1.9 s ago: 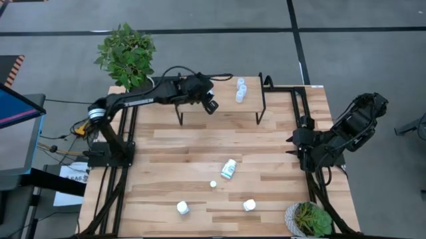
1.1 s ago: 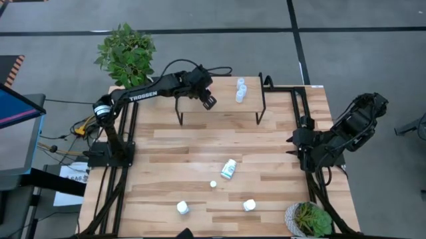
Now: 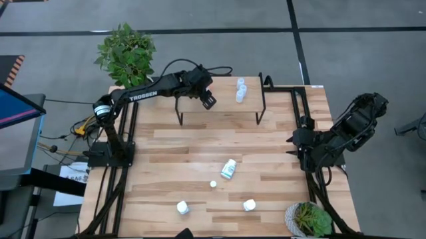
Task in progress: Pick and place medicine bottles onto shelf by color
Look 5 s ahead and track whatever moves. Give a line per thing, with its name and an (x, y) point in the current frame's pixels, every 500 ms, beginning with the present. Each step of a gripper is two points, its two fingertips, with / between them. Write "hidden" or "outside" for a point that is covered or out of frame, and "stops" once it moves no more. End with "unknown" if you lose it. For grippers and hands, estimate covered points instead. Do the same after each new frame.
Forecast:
robot's left gripper: (206, 88)/(210, 93) (207, 88)/(211, 94) (204, 81)/(210, 88) (208, 131)/(210, 140) (206, 157)/(206, 167) (205, 169)/(205, 180) (207, 177)/(206, 187) (212, 178)/(211, 188) (212, 177)/(211, 188) (217, 180)/(215, 190) (216, 182)/(216, 189)

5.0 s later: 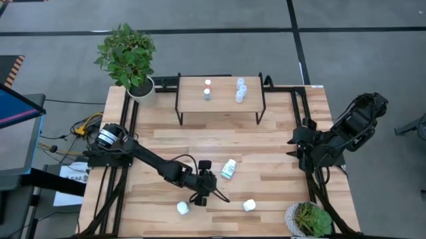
robot's left gripper: (216, 182)/(216, 189) (222, 172)/(222, 176) (218, 119)/(219, 122) (204, 106)/(206, 109) (206, 97)/(207, 101) (208, 99)/(210, 102) (209, 98)/(211, 101) (209, 96)/(211, 100) (209, 94)/(213, 100) (211, 91)/(214, 97) (200, 108)/(202, 115)
robot's right gripper: (286, 154)/(288, 143) (286, 154)/(288, 143) (287, 154)/(288, 143) (287, 153)/(288, 143) (287, 153)/(288, 143) (287, 153)/(288, 143) (287, 153)/(288, 143) (287, 153)/(288, 143) (287, 153)/(288, 143) (287, 154)/(288, 143) (271, 116)/(277, 107)

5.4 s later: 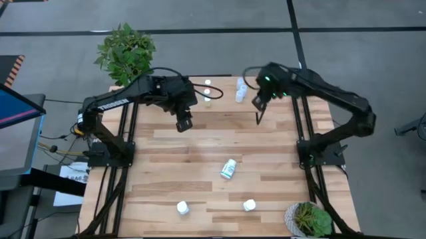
white bottle with blue label: (228, 169) (228, 169) (228, 169) (228, 169) (228, 169) (228, 169) (229, 169) (230, 171) (232, 180) (233, 188) (234, 193)
robot's left gripper: (190, 109)/(192, 116) (187, 109)/(189, 115) (187, 109)/(189, 115) (185, 110)/(187, 116) (187, 133)/(188, 139) (212, 166)/(213, 172) (226, 169)/(227, 174) (225, 169)/(227, 174) (221, 175)/(223, 181) (223, 174)/(225, 180) (212, 172)/(213, 178)
robot's right gripper: (257, 95)/(262, 89) (250, 91)/(252, 90) (244, 90)/(246, 88) (257, 99)/(259, 97) (275, 131)/(275, 128) (279, 135)/(279, 132) (281, 142)/(281, 138) (282, 141)/(282, 138) (282, 141)/(282, 138) (282, 141)/(282, 138) (267, 162)/(267, 159)

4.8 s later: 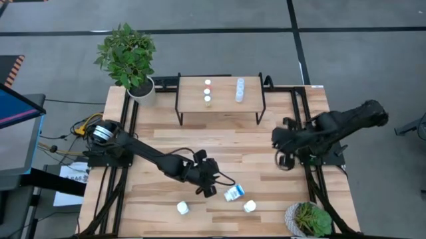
robot's left gripper: (218, 170)/(220, 176) (207, 174)/(208, 180) (201, 172)/(202, 178) (188, 166)/(189, 172) (174, 176)/(175, 183) (172, 182)/(173, 189) stops
robot's right gripper: (273, 147)/(273, 144) (264, 187)/(263, 183) (260, 205)/(253, 191) (263, 208)/(257, 191) (267, 216)/(262, 197) (256, 217)/(251, 198) (251, 213)/(245, 195) (252, 216)/(246, 198) stops

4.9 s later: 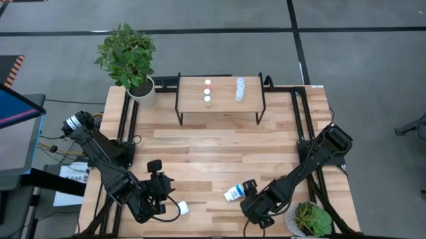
robot's left gripper: (175, 181)/(175, 188) (175, 181)/(175, 188) (174, 181)/(175, 188) (175, 181)/(175, 188) (175, 180)/(176, 187) (175, 181)/(176, 188) (176, 181)/(176, 188) (176, 181)/(176, 188) (175, 181)/(176, 188) (174, 185)/(174, 192) (170, 190)/(168, 201)
robot's right gripper: (252, 215)/(246, 199) (249, 209)/(246, 200) (239, 182)/(236, 174) (226, 115)/(226, 107) (222, 93)/(223, 86) (222, 91)/(223, 85) (222, 92)/(222, 84) (222, 92)/(222, 82) (230, 95)/(230, 85) (253, 133)/(250, 124) (252, 162)/(249, 153)

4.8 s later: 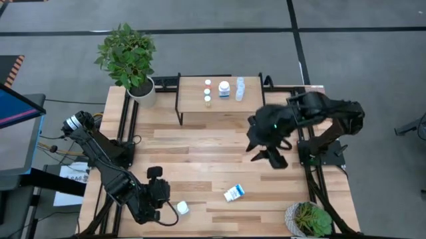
white bottle with blue label: (183, 208) (183, 208) (183, 208) hidden hidden hidden (222, 102) (224, 101) stops
robot's left gripper: (170, 190)/(170, 198) (176, 195)/(169, 206) (185, 197)/(177, 207) (188, 205)/(179, 214) (186, 208)/(182, 214) (209, 162)/(207, 168) (223, 107)/(223, 114) (227, 97)/(228, 103) (227, 97)/(227, 103) (222, 92)/(223, 98) (224, 91)/(225, 96)
robot's right gripper: (252, 161)/(247, 151) (254, 161)/(253, 152) (255, 164)/(254, 155) (256, 163)/(255, 155) (259, 162)/(258, 154) (268, 159)/(267, 152) (279, 153)/(278, 146) (281, 152)/(280, 145) (284, 155)/(281, 148) stops

